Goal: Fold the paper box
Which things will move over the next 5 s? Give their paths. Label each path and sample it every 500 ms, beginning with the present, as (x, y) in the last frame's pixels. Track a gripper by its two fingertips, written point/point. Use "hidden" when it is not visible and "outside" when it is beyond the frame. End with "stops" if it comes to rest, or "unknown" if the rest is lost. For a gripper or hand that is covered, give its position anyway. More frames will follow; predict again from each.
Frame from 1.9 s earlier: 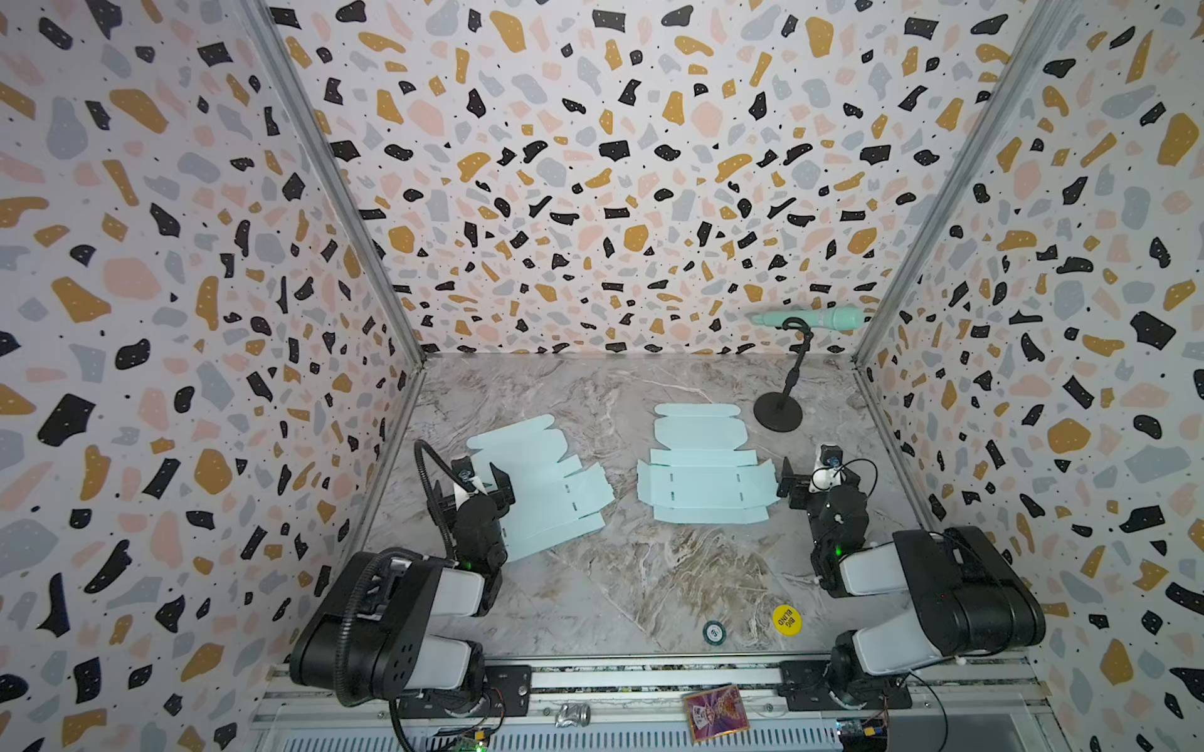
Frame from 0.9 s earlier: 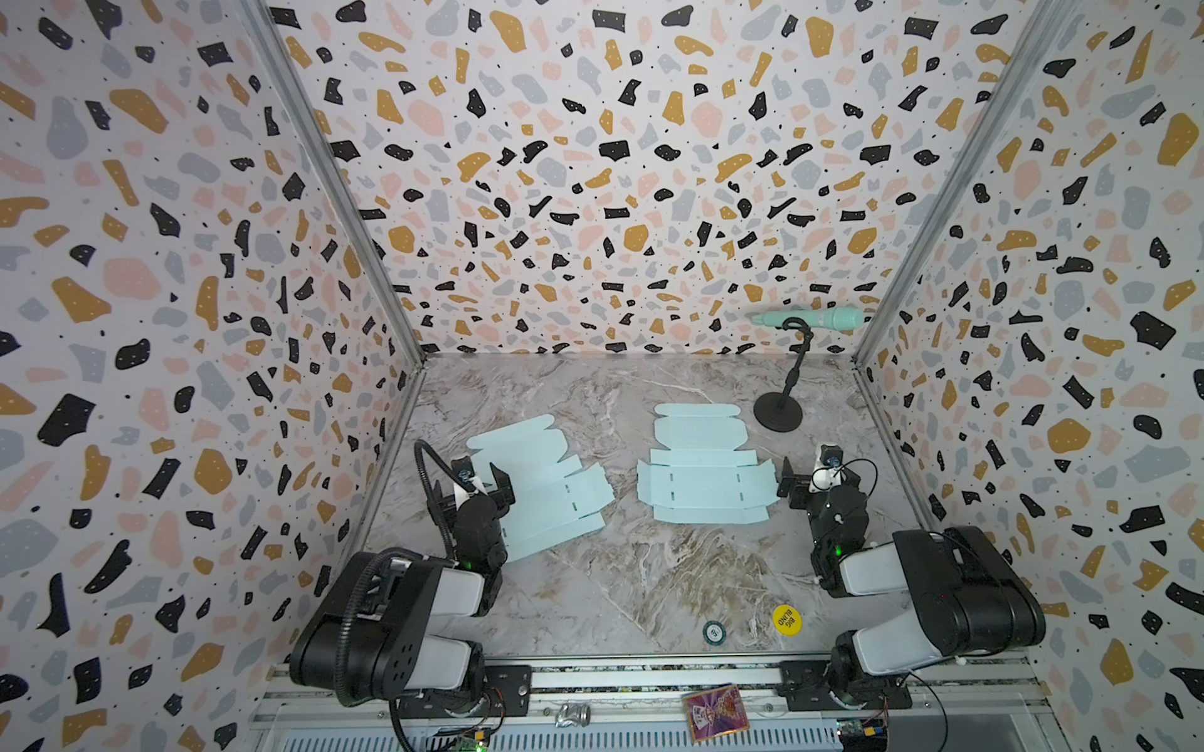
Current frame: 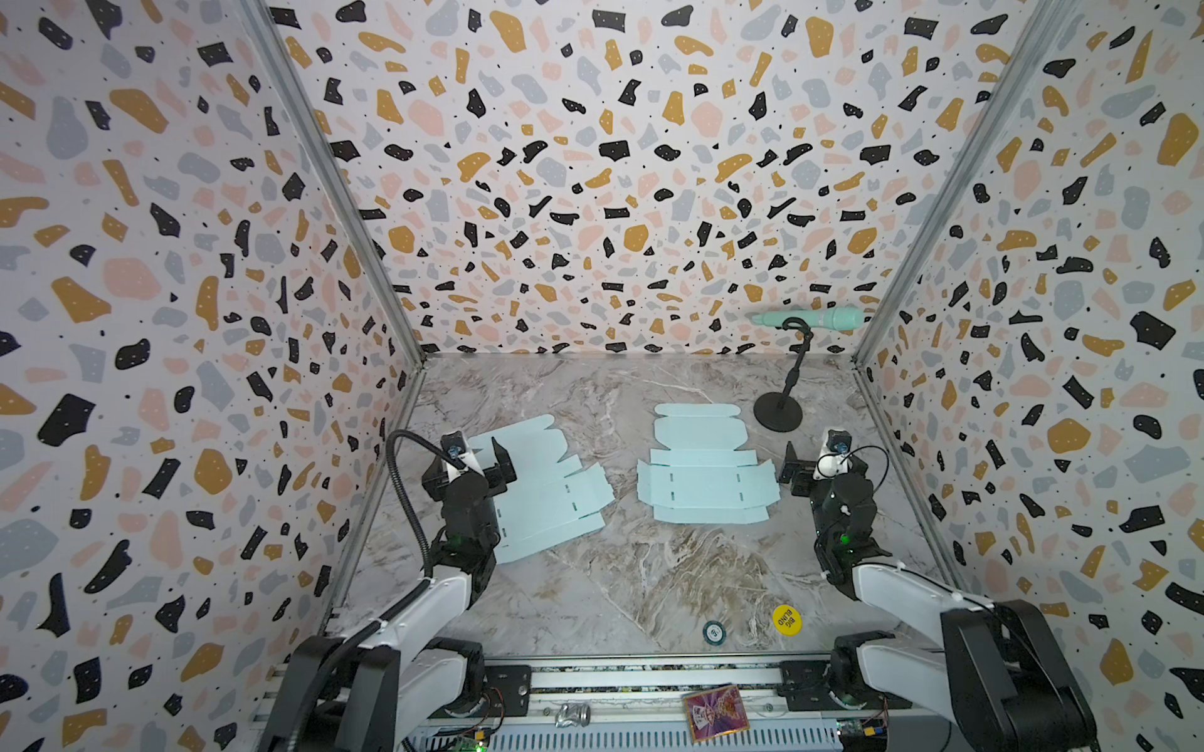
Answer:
light blue paper box blank: (538, 489) (538, 489) (538, 489) (548, 496) (564, 508) (566, 509) (559, 512) (544, 518) (538, 516) stops
robot's left gripper: (440, 456)/(492, 441) (505, 448)/(549, 436) (526, 499)/(569, 489) (543, 508)/(586, 500) (586, 516)/(627, 509) (561, 490)/(602, 484) (543, 501)/(584, 493) (530, 500)/(573, 493) (533, 505)/(573, 498) (530, 497)/(567, 486) (531, 501)/(565, 490)
robot's right gripper: (791, 441)/(841, 446) (698, 454)/(741, 454) (651, 501)/(690, 493) (668, 477)/(707, 473) (682, 480)/(721, 477) (640, 514)/(677, 506) (631, 503)/(667, 496) (626, 510)/(662, 502) (603, 541)/(635, 536) (598, 537)/(624, 536) (592, 527)/(610, 529)

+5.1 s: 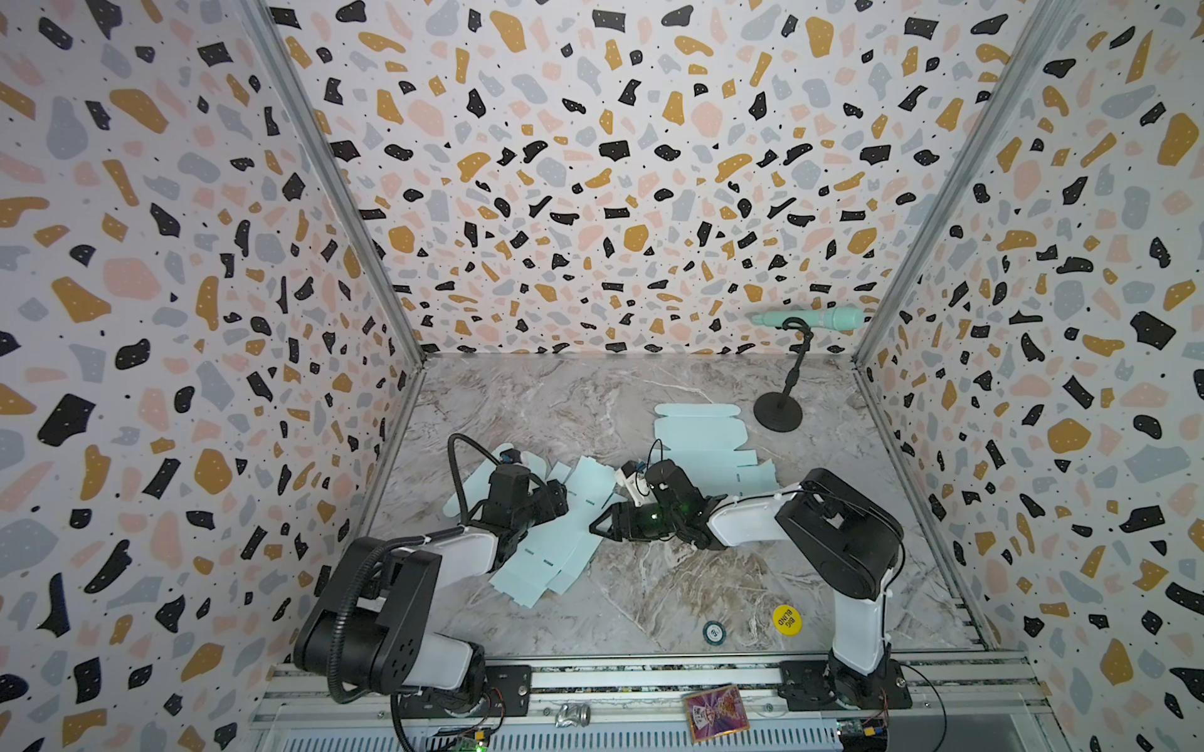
light blue paper box blank: (534, 515) (536, 519) (544, 526) (544, 526) (544, 526) (544, 526) (546, 528) (567, 490) (586, 513) (587, 522) (587, 523)
robot's left gripper: (531, 502)/(565, 490) (530, 506)/(562, 495) (532, 519)/(561, 507) (532, 520)/(560, 508) (532, 520)/(559, 508) (532, 520)/(559, 509) (533, 521)/(559, 510) (537, 504)/(562, 496) (542, 504)/(563, 498) (542, 522)/(563, 515) (541, 525)/(561, 519)
robot's right gripper: (592, 526)/(609, 528) (604, 511)/(613, 514) (601, 488)/(612, 490) (602, 509)/(618, 514) (603, 519)/(612, 523) (604, 520)/(610, 522) (606, 518)/(607, 518) (621, 467)/(622, 467) (631, 470)/(634, 469) (624, 476)/(631, 472) (625, 481)/(633, 477)

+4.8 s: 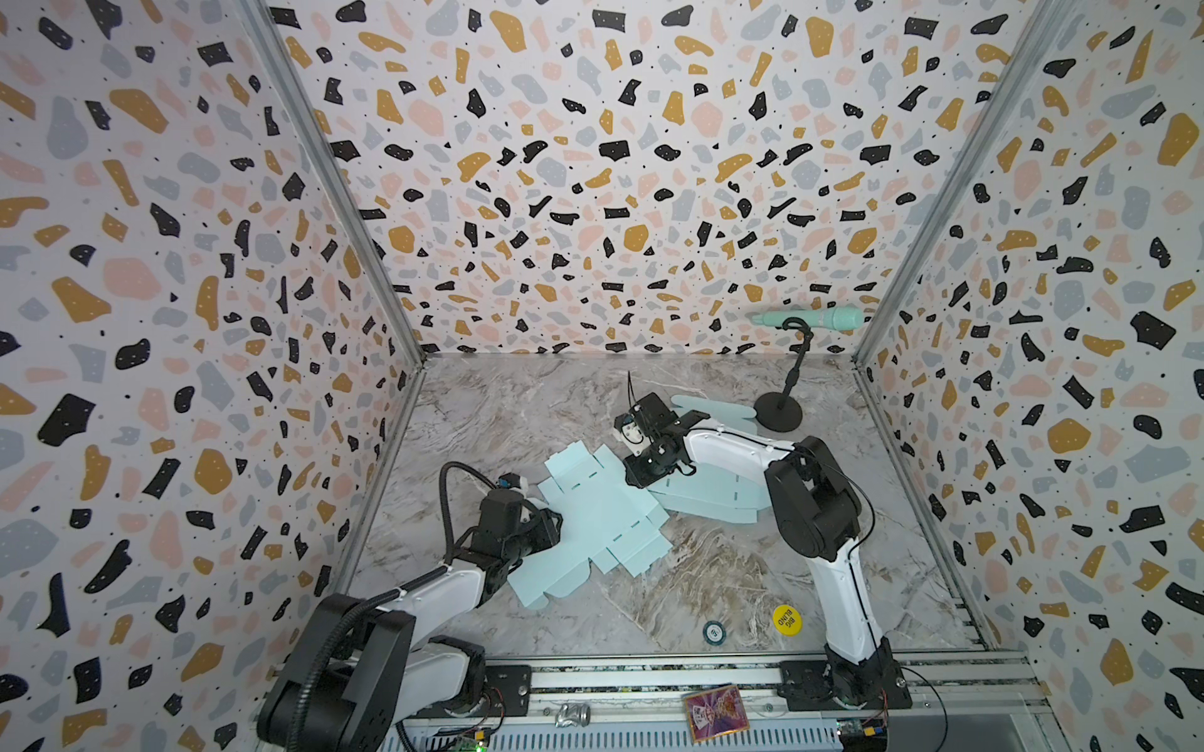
light blue paper box blank: (587, 523) (587, 523) (588, 520) (589, 537) (593, 540) (597, 540) (598, 540) (600, 540) (603, 536) (610, 543) (613, 547)
robot's left gripper: (541, 526)/(561, 519) (541, 526)/(561, 519) (541, 526)/(561, 519) (559, 482)/(560, 482) (562, 453)/(562, 453) (555, 448)/(555, 447) (558, 436)/(559, 436) (573, 446)/(573, 446) (584, 476)/(584, 476) (561, 510)/(564, 509) (564, 515)/(572, 511)

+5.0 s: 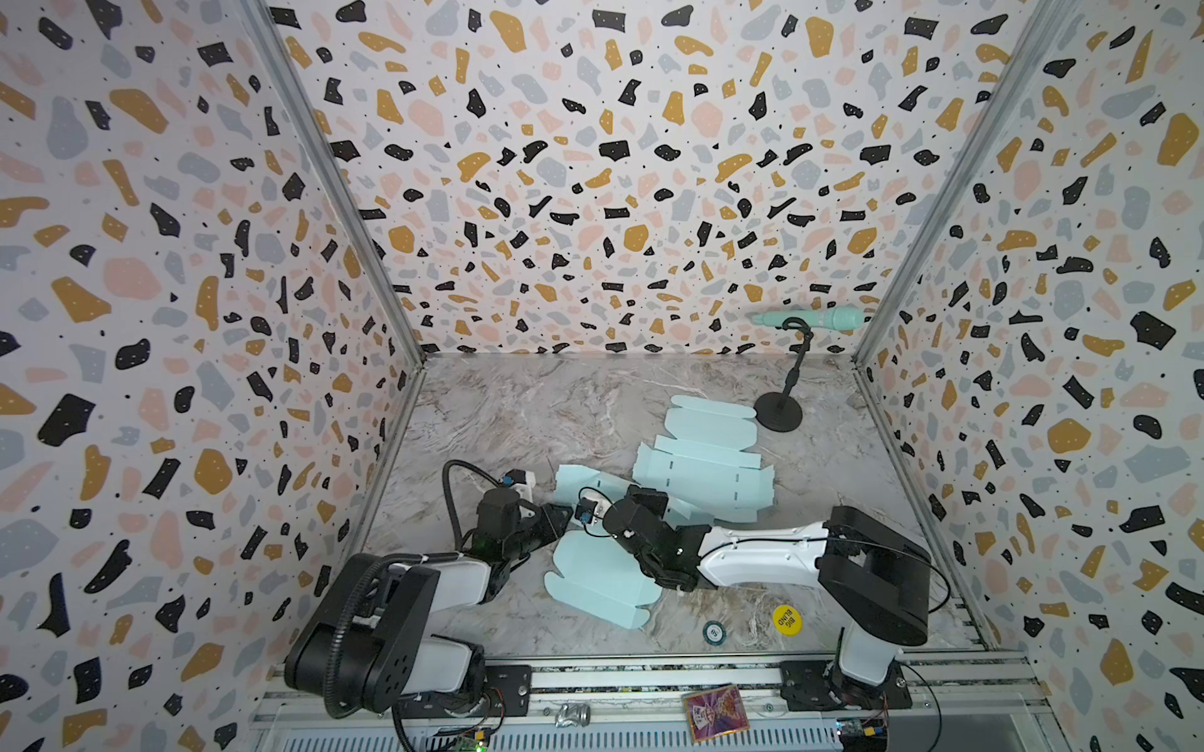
robot's left gripper: (564, 515)/(572, 511) (567, 513)/(577, 509) (568, 520)/(579, 516) (585, 521)/(591, 519) (582, 512)/(592, 510) (530, 449)/(539, 445) (558, 471)/(567, 467) (574, 499)/(584, 497) (574, 524)/(588, 524) (578, 516)/(597, 519) (591, 506)/(605, 510)

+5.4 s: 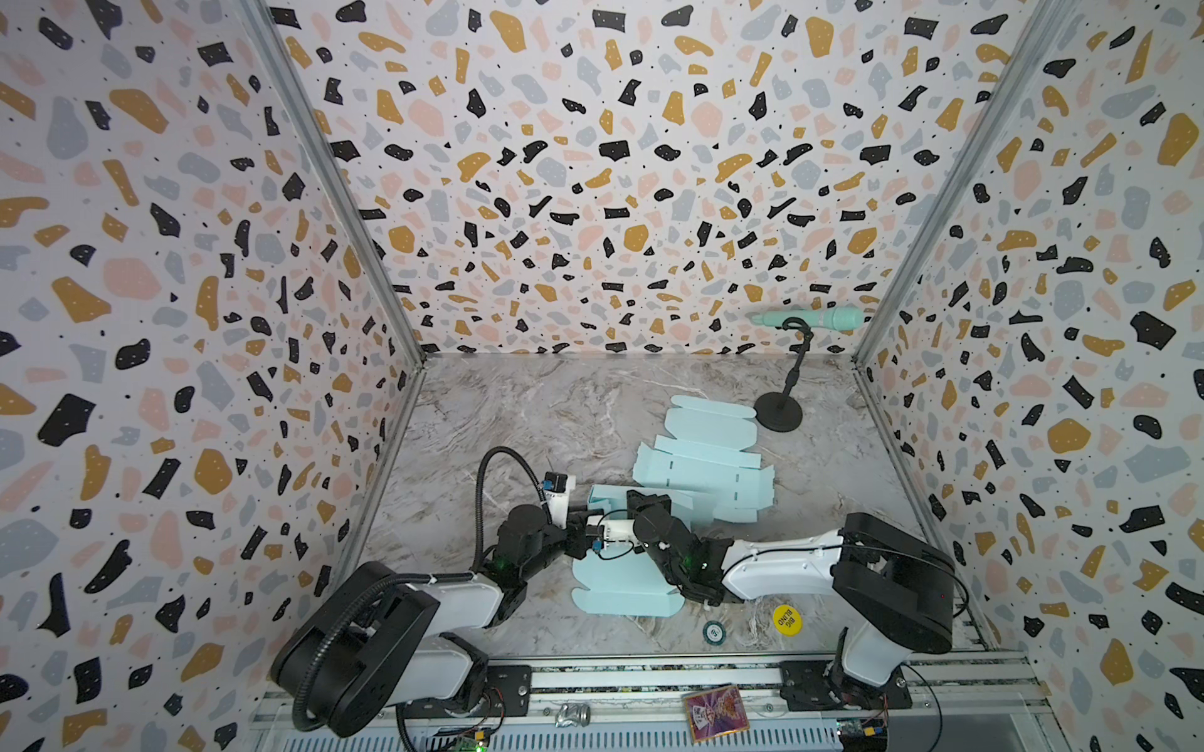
light blue paper box blank: (632, 549) (631, 550) (628, 560) (626, 572) stops
robot's right gripper: (628, 495)/(628, 494) (627, 499)/(627, 498) (627, 504)/(628, 502) (606, 527)/(610, 511) (634, 466)/(652, 448) (615, 507)/(631, 494) (605, 510)/(618, 499) (597, 515)/(609, 504) stops

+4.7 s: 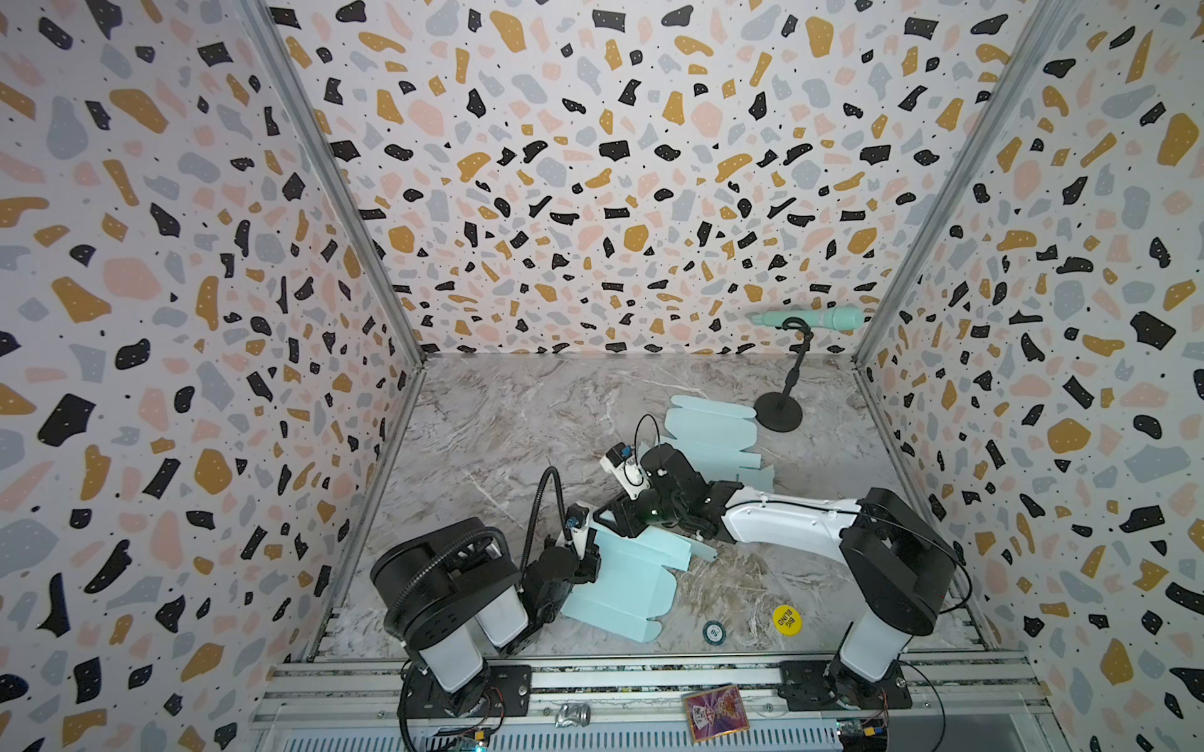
light blue paper box blank: (628, 572) (632, 570) (628, 566) (625, 556) (622, 546) (619, 533) (617, 520) (615, 509) (616, 512) (613, 513) (612, 529)
robot's left gripper: (591, 522)/(598, 525) (595, 516)/(600, 518) (591, 508)/(595, 509) (579, 495)/(582, 495) (573, 494)/(577, 494) (569, 491)/(573, 491) (551, 473)/(555, 472) (561, 475)/(564, 475) (567, 474)/(570, 474) (561, 476)/(564, 475) (578, 478)/(581, 478)
robot's right gripper: (595, 517)/(607, 508) (600, 514)/(612, 506) (626, 498)/(640, 488) (677, 491)/(680, 489) (662, 484)/(664, 482) (653, 482)/(665, 473) (723, 487)/(738, 473) (682, 491)/(692, 476) (656, 490)/(665, 474) (674, 489)/(686, 472) (689, 486)/(699, 472)

